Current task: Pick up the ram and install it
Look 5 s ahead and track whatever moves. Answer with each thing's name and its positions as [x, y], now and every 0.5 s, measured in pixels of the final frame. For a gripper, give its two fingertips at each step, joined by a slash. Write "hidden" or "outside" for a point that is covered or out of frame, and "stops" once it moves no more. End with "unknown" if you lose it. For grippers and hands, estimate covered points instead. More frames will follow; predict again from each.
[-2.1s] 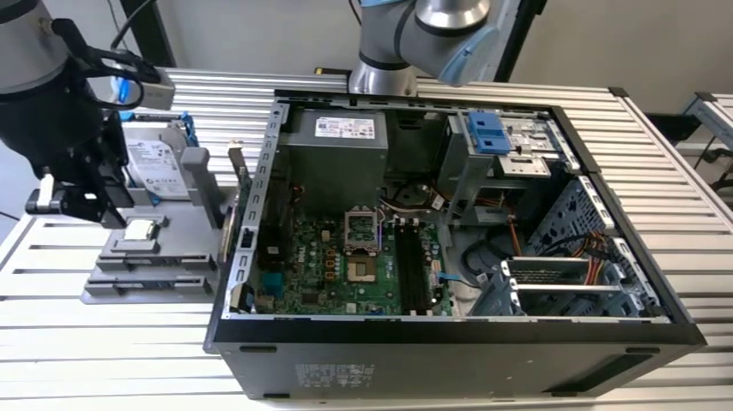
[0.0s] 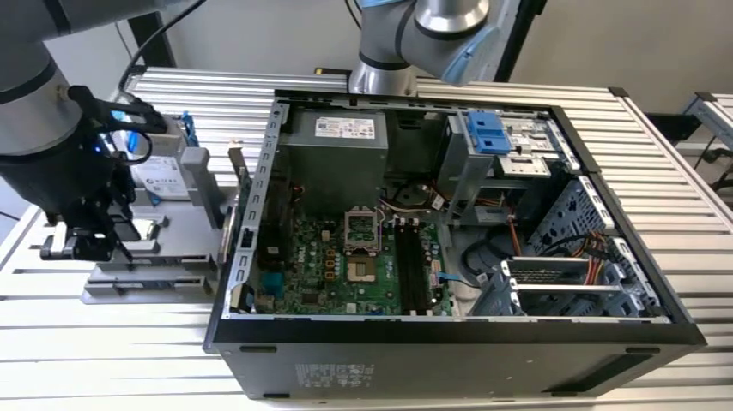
gripper: [131, 214]/[106, 279] [134, 220]/[108, 284] [136, 224]/[111, 289] [139, 229]/[115, 293] [142, 233]/[118, 297] [144, 237]/[121, 300] [147, 241]/[124, 303] [149, 245]/[126, 306] [150, 249]/[126, 310] stops

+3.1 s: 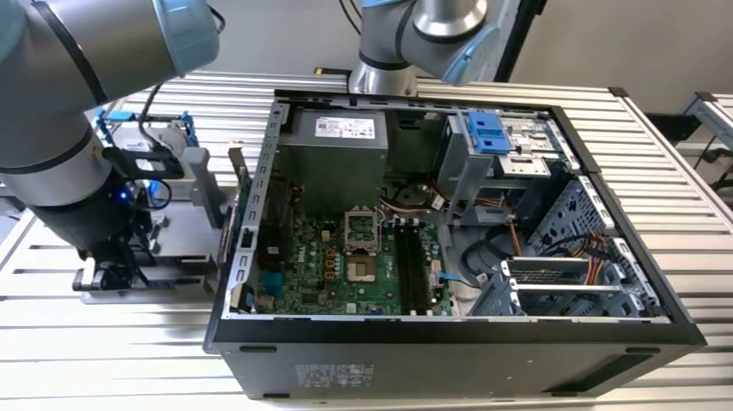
gripper: [147, 241]/[125, 304] [149, 245]/[126, 307] [150, 250]/[126, 311] [150, 252]/[126, 314] [150, 252]/[126, 314] [150, 252]/[126, 314] [150, 251]/[126, 313] [142, 286]/[142, 286] stops

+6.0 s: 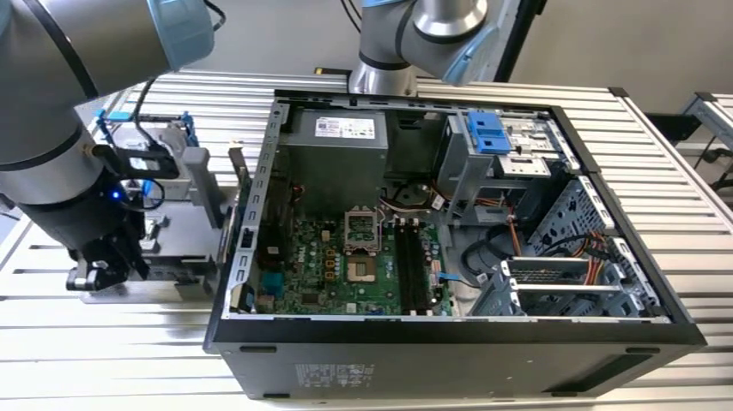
RAM stick: [136, 275] [131, 270] [127, 266] [125, 261] [125, 261] [124, 261] [122, 258] [120, 256] [120, 251] [121, 246] [117, 240]
gripper: [134, 274]/[134, 274] [130, 269]/[130, 269] [126, 264]/[126, 264] [124, 262]/[124, 262] [123, 262]/[123, 262] [122, 260]/[122, 260] [121, 258]/[121, 258] [119, 255]/[119, 255] [118, 251]/[118, 251] [117, 244]/[117, 244] [113, 238]/[113, 238]

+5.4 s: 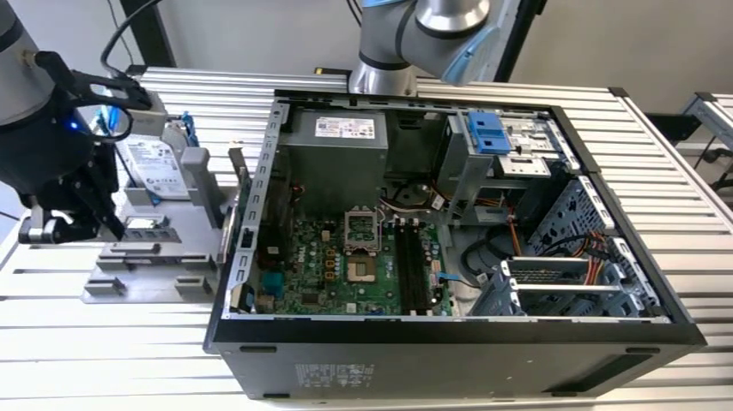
RAM stick: [114, 235] [112, 231] [109, 226] [106, 221] [97, 211] [89, 202] [84, 196] [77, 190] [71, 185] [72, 183] [81, 183]
gripper: [109, 233]/[109, 233] [106, 229]/[106, 229] [103, 225]/[103, 225] [99, 220]/[99, 220] [89, 207]/[89, 207] [84, 199]/[84, 199] [79, 194]/[79, 194] [73, 187]/[73, 187] [68, 181]/[68, 181] [68, 180]/[68, 180] [81, 180]/[81, 180]

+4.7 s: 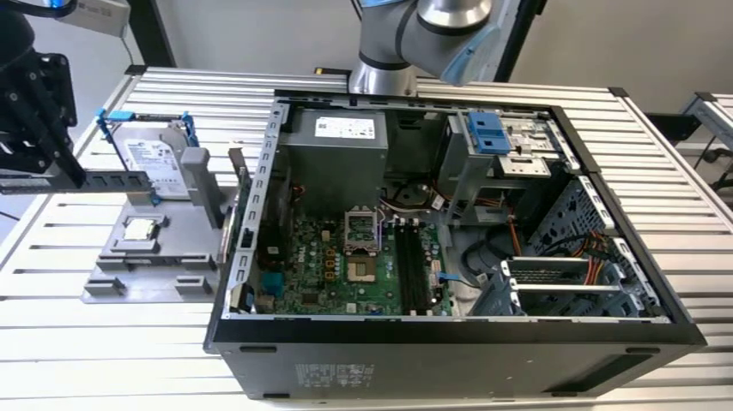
RAM stick: [72, 183] [87, 183] [103, 183] [121, 184] [139, 184] [158, 184] [177, 184] [196, 184] [218, 184] [241, 184] [263, 185]
gripper: [71, 180]/[71, 180] [87, 181]/[87, 181] [105, 181]/[105, 181] [124, 181]/[124, 181] [142, 182]/[142, 182] [161, 182]/[161, 182] [181, 182]/[181, 182] [202, 183]/[202, 183] [225, 183]/[225, 183] [249, 184]/[249, 184] [273, 184]/[273, 184]

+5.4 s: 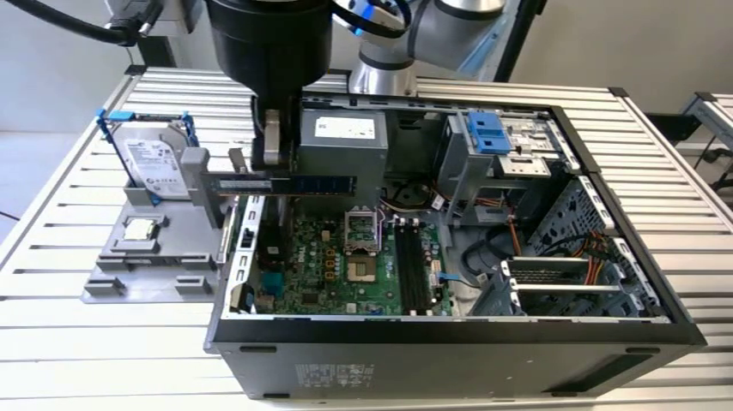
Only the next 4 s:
RAM stick: [282, 185] [306, 185] [325, 185] [344, 185] [362, 185] [377, 185] [391, 186] [406, 186] [420, 186]
gripper: [292, 184]/[292, 184] [309, 185]/[309, 185] [328, 185]/[328, 185] [348, 185]/[348, 185] [367, 186]/[367, 186] [384, 186]/[384, 186] [398, 186]/[398, 186] [414, 187]/[414, 187] [420, 187]/[420, 187]

